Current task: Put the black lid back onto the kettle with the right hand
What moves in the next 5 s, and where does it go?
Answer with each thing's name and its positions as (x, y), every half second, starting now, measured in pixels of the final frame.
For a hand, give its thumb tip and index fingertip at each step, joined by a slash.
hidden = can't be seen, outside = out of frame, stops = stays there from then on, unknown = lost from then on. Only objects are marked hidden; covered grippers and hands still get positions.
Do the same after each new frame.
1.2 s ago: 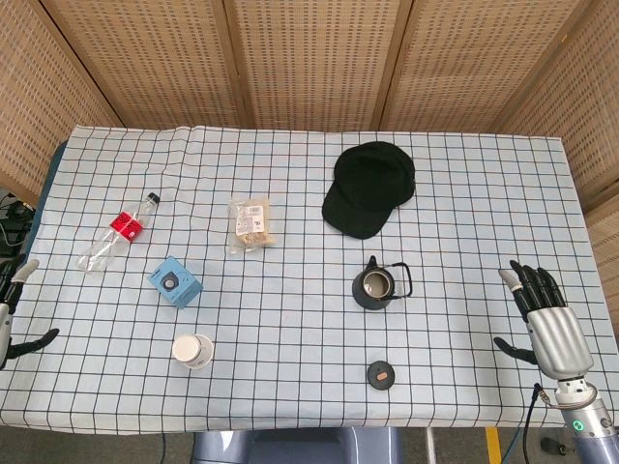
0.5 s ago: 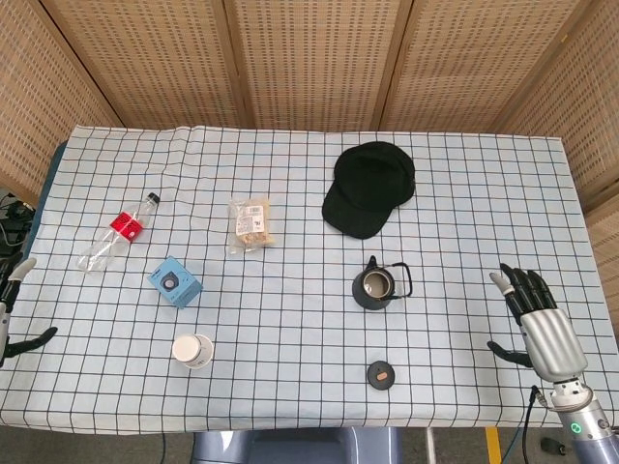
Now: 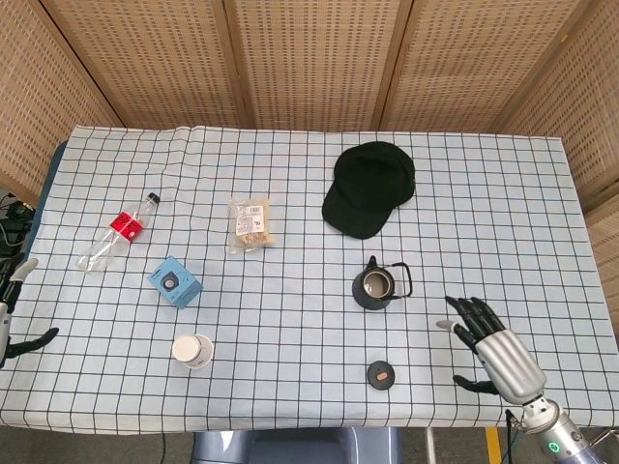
black round lid: (381, 375) (381, 375) (381, 375) (381, 375) (381, 375) (380, 374) (383, 365) (390, 335) (389, 295) (379, 286) (376, 283)
right robot hand: (454, 378)/(437, 324) (417, 408)/(387, 359) (401, 406)/(372, 361) (389, 398)/(365, 357) (385, 392)/(365, 356) (383, 391)/(366, 356) (386, 381)/(371, 348) (391, 351)/(379, 319) (388, 312)/(379, 280) (382, 303)/(371, 271) (381, 299)/(369, 267)

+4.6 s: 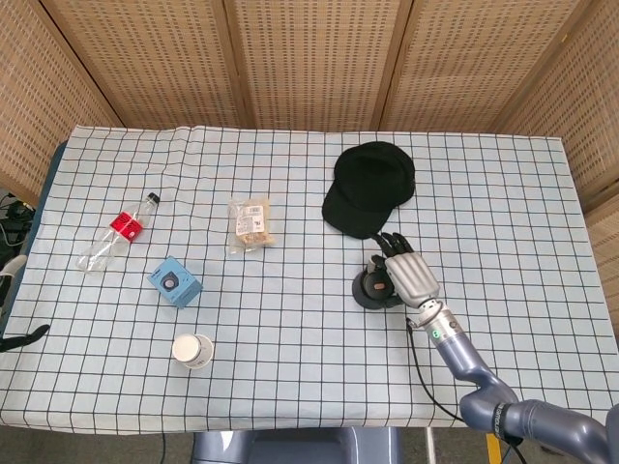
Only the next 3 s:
right robot hand: (381, 302)/(369, 270) (381, 299)/(368, 267) (385, 295)/(372, 247) (390, 294)/(383, 257) (388, 298)/(379, 271) (385, 302)/(375, 276) (383, 304)/(373, 278)

